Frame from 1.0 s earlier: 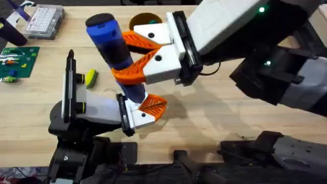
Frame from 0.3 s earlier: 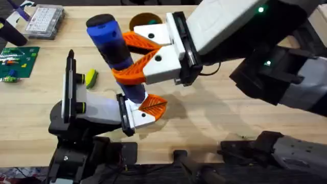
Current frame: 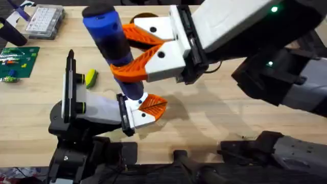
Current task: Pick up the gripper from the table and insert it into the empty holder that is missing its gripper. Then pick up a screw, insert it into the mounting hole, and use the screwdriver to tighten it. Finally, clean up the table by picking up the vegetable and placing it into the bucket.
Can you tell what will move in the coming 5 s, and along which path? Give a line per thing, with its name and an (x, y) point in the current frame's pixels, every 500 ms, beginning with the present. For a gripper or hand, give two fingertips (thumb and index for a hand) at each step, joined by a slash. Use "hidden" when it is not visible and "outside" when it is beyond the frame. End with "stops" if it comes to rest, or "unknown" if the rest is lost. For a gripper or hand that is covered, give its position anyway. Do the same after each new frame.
blue electric screwdriver: (114, 51) (142, 37) (192, 13) (224, 38) (229, 55) stops
left gripper: (167, 101)/(167, 103) (167, 101)/(167, 103) (166, 100)/(167, 101) (160, 87)/(161, 89) (158, 83)/(158, 84) (149, 74)/(167, 95) (143, 66)/(164, 87) (112, 49)/(141, 64) (82, 44)/(117, 52) (54, 56)/(93, 59) (52, 57)/(91, 60)
right gripper: (110, 66)/(111, 33) (127, 31)/(130, 10) (174, 3)/(177, 0) (210, 42)/(217, 25) (218, 61)/(222, 50) (213, 70)/(224, 43) (210, 54)/(229, 33) (229, 31)/(258, 16) (240, 17)/(276, 7) stops

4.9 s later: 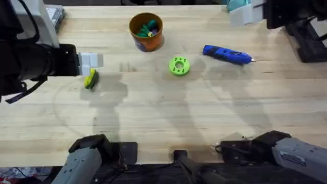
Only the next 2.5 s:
blue electric screwdriver: (228, 55) (228, 55) (228, 55) (229, 54) (228, 58) (226, 65)
left gripper: (52, 57)/(91, 60) (52, 57)/(91, 60) (57, 57)/(95, 58) (63, 57)/(100, 56) (70, 56)/(103, 55) (76, 56)/(106, 55)
right gripper: (238, 18)/(275, 9) (238, 18)/(275, 9) (242, 24)/(279, 16) (246, 31)/(283, 25) (247, 40)/(282, 35) (247, 47)/(281, 43)
human hand: outside outside outside (225, 86)/(235, 81) (222, 65)/(235, 53) (222, 72)/(235, 61)

